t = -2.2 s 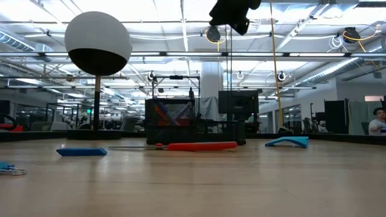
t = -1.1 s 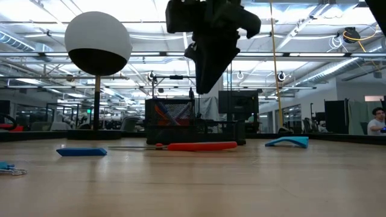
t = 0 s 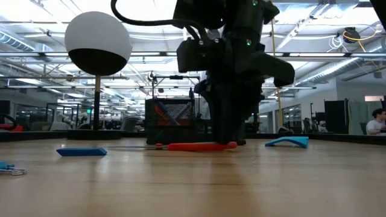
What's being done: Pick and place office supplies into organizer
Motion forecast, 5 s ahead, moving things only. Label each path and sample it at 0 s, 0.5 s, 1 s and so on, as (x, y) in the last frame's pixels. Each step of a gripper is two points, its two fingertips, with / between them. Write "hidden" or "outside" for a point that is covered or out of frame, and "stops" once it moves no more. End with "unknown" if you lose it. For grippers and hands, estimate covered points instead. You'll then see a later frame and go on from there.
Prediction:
red-handled scissors: (180, 146) (180, 146) (180, 136) (177, 110) (185, 68) (184, 32) (178, 15) hidden hidden hidden hidden
robot's right gripper: (221, 145)/(216, 143) (234, 159)/(228, 157) (224, 157)/(223, 157) (212, 118)/(211, 118) (199, 67)/(199, 68) (186, 31)/(187, 32) outside outside outside outside outside

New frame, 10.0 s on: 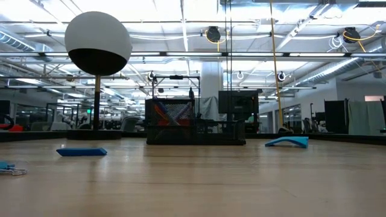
red-handled scissors: hidden hidden hidden hidden (179, 1) (180, 27) (180, 60) (178, 87) (165, 96) (157, 101) (157, 101)
robot's right gripper: outside outside outside outside outside (190, 8)/(191, 9) (191, 37)/(192, 37) (180, 70)/(181, 71) (182, 43)/(187, 49) (197, 3)/(201, 11) outside/(201, 8)

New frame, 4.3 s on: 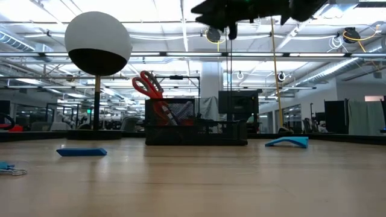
robot's left gripper: outside outside outside outside (112, 1)/outside (94, 50)/(86, 35) (75, 100)/(64, 93) (90, 113)/(80, 107) (97, 116)/(88, 111) (87, 155)/(76, 155) (88, 156)/(76, 155)
robot's right gripper: (193, 12)/(197, 19) outside/(202, 9) outside/(201, 7) outside/(201, 8) outside/(204, 7) outside/(206, 8) (203, 2)/(206, 11) (203, 6)/(206, 16) stops

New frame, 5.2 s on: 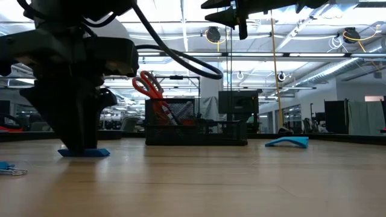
blue eraser: (84, 153) (83, 153) (81, 153) (77, 154) (75, 154) (75, 154) stops
robot's left gripper: (85, 157)/(72, 157) (71, 159)/(61, 160) (66, 161)/(46, 162) (49, 164)/(33, 166) (48, 172)/(32, 175) (53, 171)/(38, 174) (68, 152)/(62, 153) (70, 148)/(65, 148) (76, 126)/(73, 125) (73, 127)/(63, 125) (67, 150)/(53, 151)

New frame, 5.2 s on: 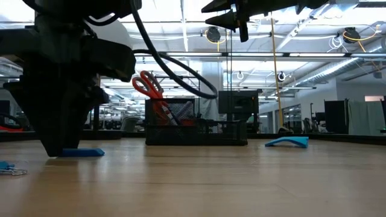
blue eraser: (78, 153) (78, 153) (78, 153) (78, 153) (78, 153) (79, 153) (94, 140) (118, 119) (149, 108) (159, 109) (162, 112)
robot's left gripper: (71, 156)/(57, 157) (79, 155)/(67, 155) (98, 152)/(90, 153) (91, 163)/(82, 165) (87, 163)/(84, 164) (96, 156)/(92, 156) (111, 138)/(108, 137) (127, 117)/(125, 116) (161, 105)/(161, 104) (168, 108)/(168, 108) (171, 109)/(171, 109)
robot's right gripper: (203, 12)/(206, 21) (203, 12)/(206, 22) (203, 13)/(206, 22) (203, 12)/(206, 22) (203, 12)/(206, 22) (203, 12)/(206, 22) (203, 12)/(206, 22) (203, 14)/(206, 23) (217, 6)/(220, 15) (224, 5)/(227, 14) (224, 5)/(227, 14)

